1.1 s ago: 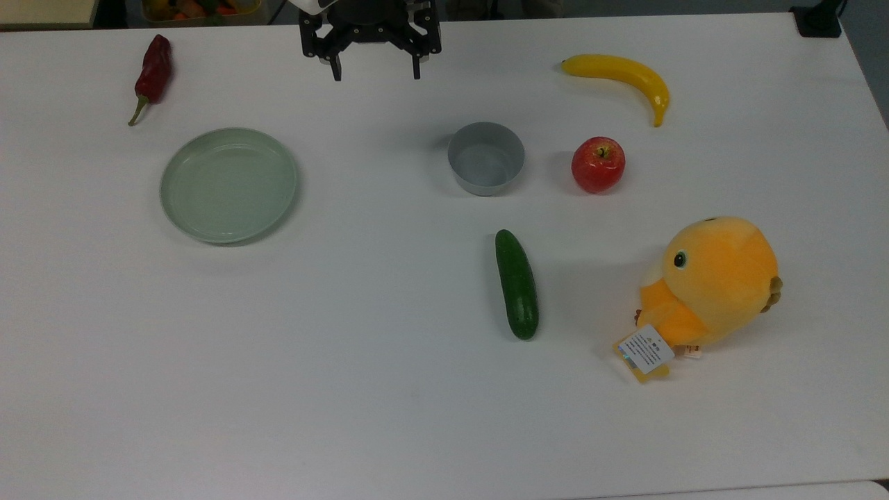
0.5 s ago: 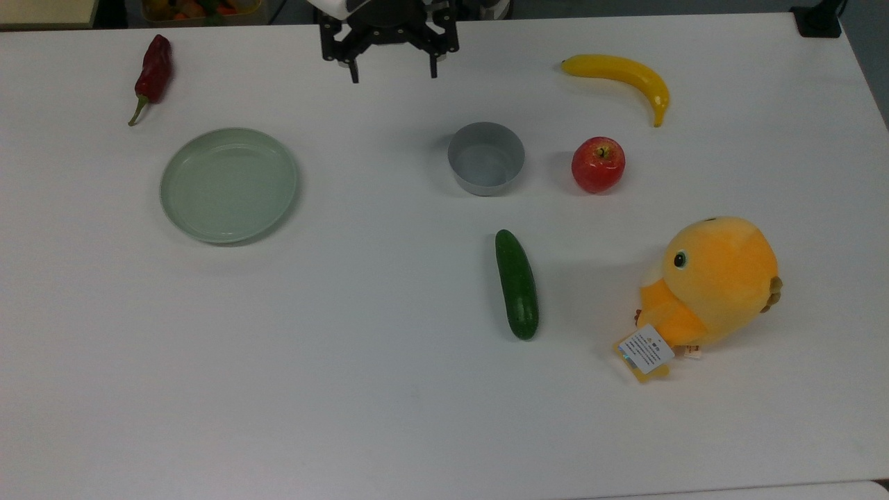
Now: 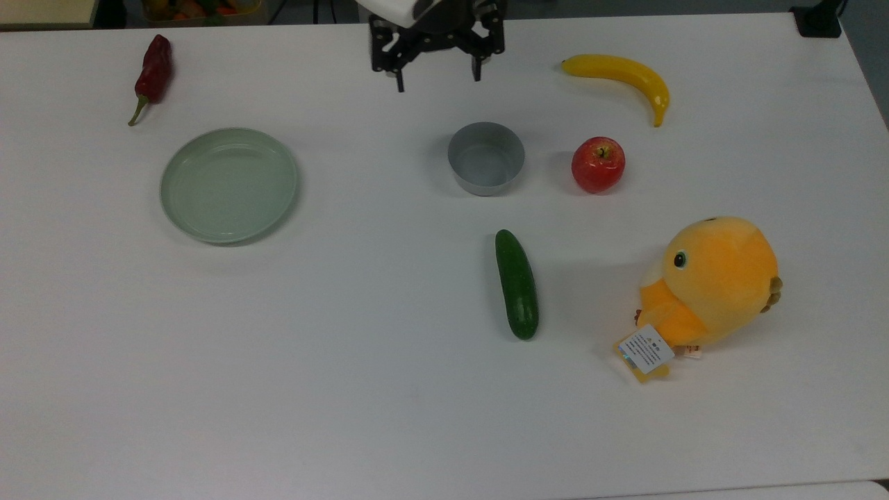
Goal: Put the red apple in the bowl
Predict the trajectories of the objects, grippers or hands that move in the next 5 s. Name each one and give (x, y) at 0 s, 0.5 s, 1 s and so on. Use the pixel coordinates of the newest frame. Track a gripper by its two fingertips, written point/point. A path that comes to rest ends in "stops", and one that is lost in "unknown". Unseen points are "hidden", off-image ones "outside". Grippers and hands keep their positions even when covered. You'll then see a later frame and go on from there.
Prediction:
red apple: (599, 164) (599, 164) (599, 164) (599, 164) (597, 164) (595, 165) (594, 156) (573, 141) (539, 132) (517, 133) (490, 150)
gripper: (404, 87)/(473, 76) (493, 105)/(558, 92) (554, 119)/(619, 113) (574, 143)/(633, 142) (572, 151)/(629, 151) (578, 160)/(619, 158) (576, 159)/(618, 157) (555, 123)/(601, 125) (518, 124)/(563, 129) (497, 125)/(541, 132) (486, 122)/(540, 131)

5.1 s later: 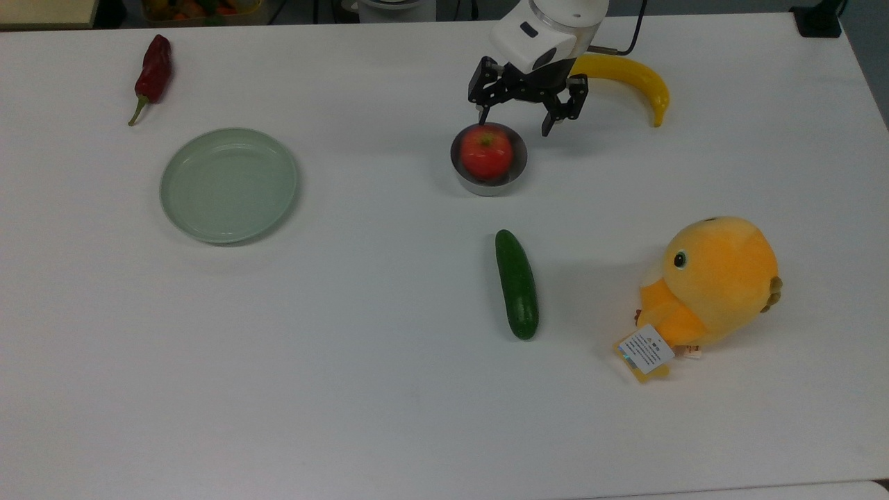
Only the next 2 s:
gripper: (485, 121)/(542, 131) (485, 121)/(543, 130) (467, 99)/(527, 110) (416, 91)/(486, 99) (390, 90)/(461, 99)

